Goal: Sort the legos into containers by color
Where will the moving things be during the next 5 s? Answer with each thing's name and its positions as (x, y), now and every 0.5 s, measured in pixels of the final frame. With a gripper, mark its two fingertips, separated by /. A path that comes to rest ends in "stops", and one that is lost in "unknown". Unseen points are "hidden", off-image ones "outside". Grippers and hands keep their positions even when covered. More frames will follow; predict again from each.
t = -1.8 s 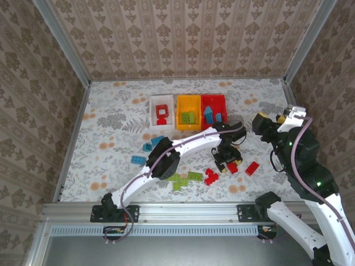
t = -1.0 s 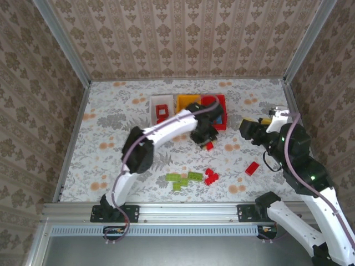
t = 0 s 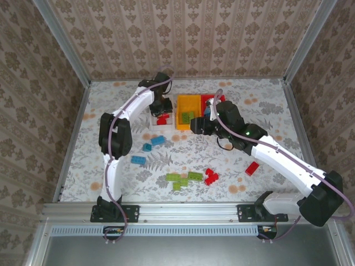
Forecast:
blue rectangular lego brick: (158, 140) (158, 140) (158, 140) (158, 140) (157, 140) (157, 141) (157, 141) (160, 140) (184, 121) (207, 102) hidden
robot's left gripper: (162, 115)/(167, 113) (161, 118)/(169, 116) (154, 114)/(163, 112) (127, 127)/(136, 122) (123, 137)/(133, 132) (124, 137)/(134, 133) (125, 138)/(135, 133) (125, 140)/(134, 135) (141, 131)/(150, 127) (181, 117)/(190, 116) (185, 118)/(195, 119)
robot's right gripper: (192, 123)/(205, 121) (188, 121)/(201, 120) (178, 132)/(191, 128) (164, 151)/(172, 139) (158, 150)/(165, 136) (154, 146)/(160, 133) (158, 151)/(162, 144) (156, 149)/(159, 144) (174, 134)/(179, 131) (210, 102)/(216, 102) (212, 105)/(218, 107)

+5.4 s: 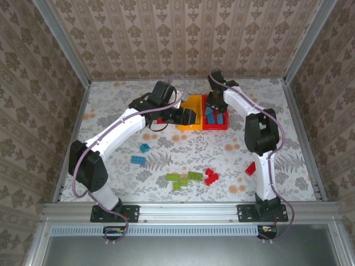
long red lego brick: (252, 168) (252, 168) (252, 168) hidden hidden hidden hidden hidden hidden hidden (168, 111)
robot's left gripper: (186, 119)/(195, 120) (195, 123)/(204, 125) (226, 148)/(237, 155) (247, 160)/(258, 172) (245, 162)/(255, 172) (247, 163)/(252, 168) (229, 153)/(234, 157) (173, 113)/(179, 114) (157, 109)/(162, 107) (162, 105)/(167, 103) (159, 108)/(168, 105)
robot's right gripper: (210, 105)/(219, 109) (214, 97)/(223, 102) (247, 102)/(260, 111) (261, 105)/(275, 117) (260, 110)/(275, 122) (260, 115)/(274, 126) (260, 106)/(275, 117) (206, 111)/(221, 114) (185, 120)/(197, 122) (183, 118)/(196, 121) (182, 118)/(195, 120)

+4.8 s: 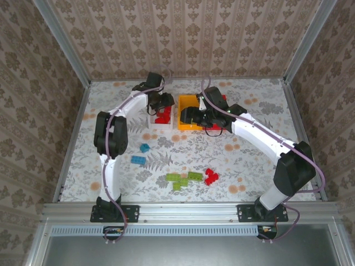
long green lego brick: (195, 176) (195, 176) (195, 176) hidden hidden hidden hidden hidden (184, 110) stops
robot's left gripper: (163, 107)/(171, 104) (153, 108)/(162, 104) (149, 142)/(160, 140) (145, 152)/(155, 151) (144, 153)/(155, 152) (151, 140)/(161, 138) (158, 123)/(169, 120) (161, 123)/(172, 122) (166, 127)/(177, 127) (193, 160)/(202, 168) (204, 177)/(211, 189)
robot's right gripper: (182, 118)/(195, 121) (183, 133)/(196, 130) (193, 178)/(199, 164) (198, 186)/(201, 172) (195, 180)/(196, 174) (192, 143)/(197, 139) (183, 105)/(188, 104) (183, 108)/(191, 109) (182, 104)/(191, 104) (213, 121)/(225, 122) (230, 126)/(244, 128)

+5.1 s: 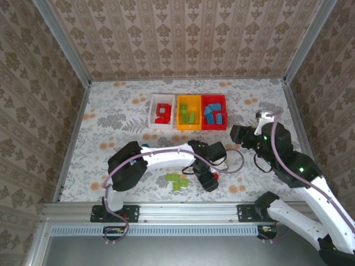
red studded lego piece: (211, 179) (210, 165) (208, 149) (180, 121) (162, 107) (161, 110) stops
robot's left gripper: (204, 176)/(211, 188) (206, 179)/(210, 185) (209, 174)/(212, 178) (170, 120)/(174, 121) (156, 108)/(160, 108) (157, 110)/(165, 110) (148, 107)/(158, 106) (116, 139)/(128, 134) (106, 149)/(119, 145) (105, 153)/(117, 148) (106, 152)/(118, 148)
robot's right gripper: (234, 126)/(248, 128) (239, 129)/(253, 131) (239, 126)/(253, 127) (201, 119)/(214, 116) (173, 116)/(185, 114) (174, 111)/(186, 111) (164, 133)/(175, 127) (142, 147)/(155, 140) (139, 149)/(151, 142) (142, 150)/(151, 145) (143, 148)/(149, 144)

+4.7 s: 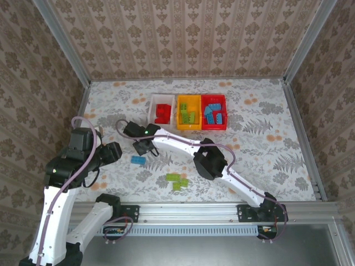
robot's left gripper: (105, 153)/(117, 149) (111, 149)/(123, 146) (150, 137)/(160, 136) (189, 118)/(199, 119) (196, 121)/(205, 124) (185, 138)/(195, 144) (206, 164)/(213, 176) (211, 166)/(218, 177) (209, 170)/(214, 177) (198, 159)/(202, 163) (161, 121)/(166, 122)
robot's right gripper: (142, 149)/(149, 145) (147, 145)/(153, 141) (189, 115)/(197, 114) (212, 103)/(219, 104) (209, 106)/(218, 108) (207, 95)/(218, 97) (224, 126)/(239, 128) (245, 135)/(261, 141) (246, 137)/(262, 142) (234, 132)/(248, 135) (188, 136)/(200, 132)

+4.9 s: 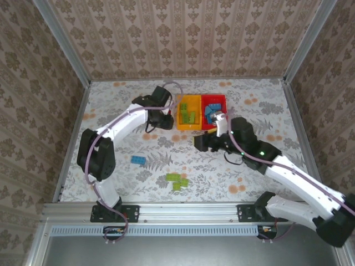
blue rectangular lego brick: (138, 160) (138, 160) (138, 160) (138, 160) (138, 160) (138, 160) (140, 156) (159, 140) (209, 103) (211, 110) (210, 112)
robot's left gripper: (164, 125)/(169, 127) (156, 118)/(164, 119) (154, 114)/(165, 115) (138, 127)/(151, 125) (112, 160)/(126, 155) (100, 173)/(114, 167) (97, 175)/(111, 169) (107, 164)/(121, 159) (162, 126)/(174, 128) (177, 122)/(189, 125) (174, 138)/(185, 144)
robot's right gripper: (194, 137)/(205, 133) (180, 128)/(193, 123) (181, 130)/(193, 124) (173, 176)/(180, 161) (163, 184)/(169, 169) (139, 168)/(147, 155) (137, 160)/(140, 155) (150, 143)/(154, 139) (205, 106)/(211, 106) (208, 103)/(214, 105) (206, 103)/(215, 106)

